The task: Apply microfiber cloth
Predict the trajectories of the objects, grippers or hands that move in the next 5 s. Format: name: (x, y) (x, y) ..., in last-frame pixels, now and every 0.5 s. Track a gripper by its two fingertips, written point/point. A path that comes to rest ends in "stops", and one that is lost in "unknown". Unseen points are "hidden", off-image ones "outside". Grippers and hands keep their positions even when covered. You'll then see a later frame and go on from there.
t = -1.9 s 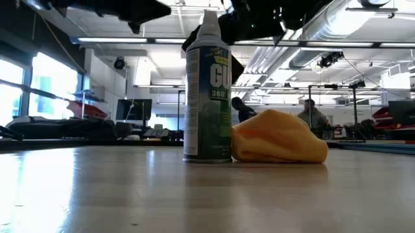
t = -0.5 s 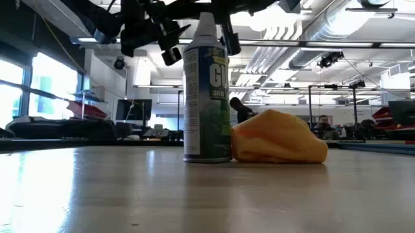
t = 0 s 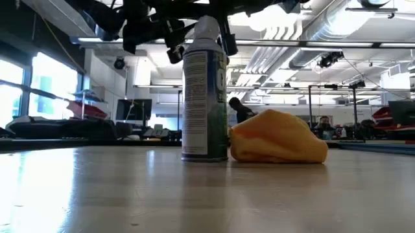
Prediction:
black smartphone: (182, 12) (180, 12) (179, 13) (179, 15) (180, 21) (176, 33) (172, 46) (169, 56) (170, 60) (171, 63) (171, 65)
left gripper: (196, 23)/(184, 4) (198, 21)/(185, 5) (194, 18)/(186, 7) (191, 14)/(187, 8) (187, 9)/(185, 4) (184, 18)/(182, 14) (180, 28)/(178, 23) (177, 35)/(175, 31) (179, 36)/(177, 32) (180, 39)/(178, 35) (182, 41)/(180, 36)
right gripper: (158, 9)/(163, 16) (154, 10)/(159, 17) (153, 11)/(158, 18) (163, 10)/(168, 15) (205, 2)/(210, 3) (200, 9)/(205, 11) (195, 17)/(201, 19) (190, 21)/(197, 27) (187, 16)/(196, 33) (187, 14)/(196, 32) (193, 21)/(198, 34)

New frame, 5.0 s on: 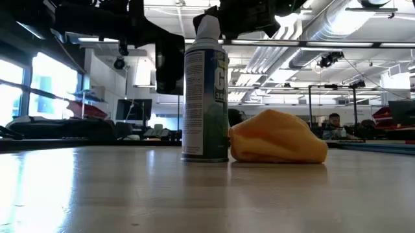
spray can: (205, 95) (205, 95) (205, 95) (206, 95) (206, 95) (206, 95) (206, 95) (207, 95) (214, 92) stops
black smartphone: (171, 65) (171, 66) (176, 61) (182, 57) (180, 68) (177, 87) (166, 98) (170, 76) (164, 55) (158, 52) (159, 39)
left gripper: (182, 41)/(180, 36) (182, 42)/(180, 38) (180, 37)/(182, 36) (178, 33)/(183, 35) (180, 46)/(184, 46) (186, 63)/(187, 59) (178, 68)/(180, 68) (185, 52)/(186, 48) (164, 29)/(167, 30) (156, 25)/(160, 27) (156, 8)/(160, 12)
right gripper: (193, 21)/(198, 34) (193, 25)/(198, 37) (193, 26)/(198, 37) (193, 27)/(198, 38) (193, 28)/(198, 38) (193, 29)/(198, 38) (193, 30)/(198, 39) (194, 33)/(202, 41) (194, 23)/(204, 27) (204, 0)/(214, 4) (228, 0)/(235, 6)

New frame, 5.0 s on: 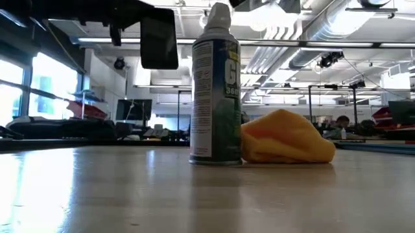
spray can: (216, 92) (216, 92) (216, 92) (211, 93) (200, 108) stops
orange microfiber cloth: (283, 139) (283, 139) (283, 139) (283, 139) (283, 139) (283, 139) (284, 141) (284, 144) (258, 111) (197, 60) (171, 32)
black smartphone: (159, 39) (152, 27) (143, 17) (134, 23) (121, 34) (121, 74) (134, 101) (130, 122) (137, 136) (159, 110) (165, 67)
left gripper: (156, 8)/(160, 12) (151, 2)/(156, 3) outside outside (131, 0)/(135, 1) (130, 40)/(134, 43) (141, 70)/(144, 74) (140, 97)/(142, 100) (147, 113)/(148, 115) (150, 89)/(150, 93) (147, 49)/(147, 55)
right gripper: (228, 0)/(235, 6) (251, 8)/(256, 4) (250, 58)/(252, 52) (203, 93)/(217, 91) (191, 111)/(205, 109) (216, 101)/(220, 111) (271, 125)/(267, 119) (272, 143)/(269, 136) (244, 115)/(246, 107) (181, 59)/(188, 53) (156, 26)/(163, 23)

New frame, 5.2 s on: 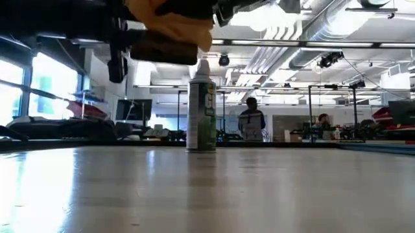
orange microfiber cloth: (170, 21) (172, 12) (172, 4) (170, 6) (170, 8) (176, 5) (181, 3) (184, 3) (183, 8) (181, 18) (178, 28)
black smartphone: (164, 49) (156, 31) (152, 22) (151, 26) (146, 40) (146, 36) (146, 32) (147, 32) (150, 39) (153, 48) (156, 57)
left gripper: (147, 33)/(147, 39) (144, 20)/(146, 28) (143, 10)/(145, 19) (141, 10)/(143, 16) (141, 16)/(143, 21) (145, 11)/(146, 16) (149, 7)/(150, 12) (152, 6)/(153, 12) (154, 12)/(154, 18) (155, 20)/(155, 26) (155, 28)/(155, 33)
right gripper: (156, 12)/(162, 9) (151, 2)/(158, 1) (152, 0)/(159, 0) (150, 0)/(158, 0) (152, 0)/(160, 0) (159, 0)/(167, 0) (166, 0)/(174, 0) (171, 1)/(178, 0) (171, 5)/(178, 2) (169, 10)/(175, 7) (165, 16)/(171, 13)

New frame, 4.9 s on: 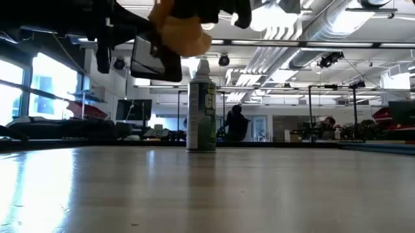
orange microfiber cloth: (180, 28) (171, 25) (173, 31) (172, 24) (166, 19) (149, 21) (159, 15) (189, 17) (199, 16) (179, 25) (172, 16)
black smartphone: (156, 56) (156, 60) (152, 63) (154, 59) (154, 53) (148, 44) (148, 42) (136, 30) (129, 14) (128, 9) (128, 9)
left gripper: (156, 27)/(156, 32) (154, 30)/(154, 35) (153, 30)/(154, 36) (154, 28)/(155, 33) (155, 25)/(155, 30) (152, 21)/(153, 26) (151, 17)/(152, 23) (143, 8)/(145, 12) (140, 2)/(143, 3) stops
right gripper: (166, 16)/(172, 13) (160, 16)/(165, 12) (160, 19)/(166, 16) (159, 13)/(165, 9) (153, 10)/(159, 6) (135, 18)/(141, 11) (144, 14)/(150, 8) (176, 19)/(181, 11) (185, 18)/(190, 10) (163, 24)/(169, 17) (158, 15)/(164, 9)

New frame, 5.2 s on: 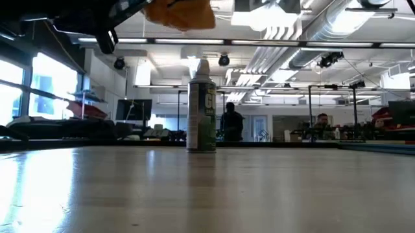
orange microfiber cloth: (178, 6) (183, 1) (133, 6) (130, 7) (127, 9) (155, 2) (142, 11) (126, 8) (151, 5) (175, 5) (184, 1)
black smartphone: (126, 8) (137, 31) (123, 18) (116, 18) (108, 17) (117, 20) (119, 20) (119, 17) (123, 9) (126, 5) (130, 4)
left gripper: (140, 0)/(144, 0) (151, 9)/(152, 15) (144, 8)/(145, 14) (142, 6)/(143, 12) (140, 4)/(141, 10) (142, 6)/(143, 13) (143, 9)/(145, 16) (143, 8)/(144, 14) (141, 2)/(142, 7) stops
right gripper: (167, 6)/(172, 0) outside (117, 0)/(124, 0) (111, 0)/(119, 0) (105, 0)/(113, 0) (123, 0)/(131, 0) (94, 5)/(102, 0) outside outside (154, 7)/(160, 1) outside

